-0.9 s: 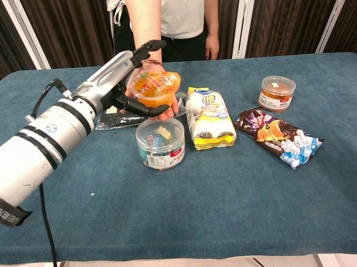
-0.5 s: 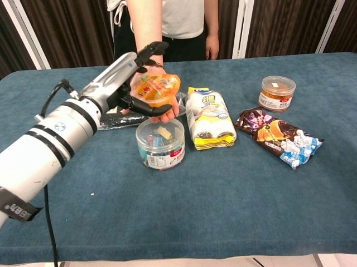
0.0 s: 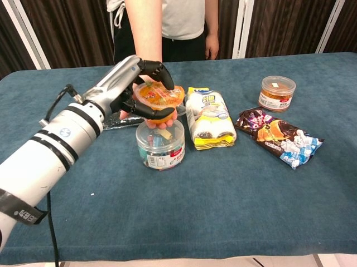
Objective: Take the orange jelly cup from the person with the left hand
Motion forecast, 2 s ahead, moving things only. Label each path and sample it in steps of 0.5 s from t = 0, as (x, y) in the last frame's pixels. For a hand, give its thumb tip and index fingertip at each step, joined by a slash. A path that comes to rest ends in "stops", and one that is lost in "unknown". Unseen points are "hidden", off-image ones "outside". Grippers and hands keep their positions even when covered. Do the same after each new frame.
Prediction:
orange jelly cup: (160, 101) (144, 69) (67, 101) (28, 137) (41, 162)
left robot hand: (174, 110)/(171, 88) (162, 75)/(156, 57) (81, 102)/(76, 88) (39, 138)/(38, 121) (50, 167)/(54, 142)
human hand on the left: (122, 118)/(152, 127) (115, 113)/(150, 117) (115, 108)/(150, 114) stops

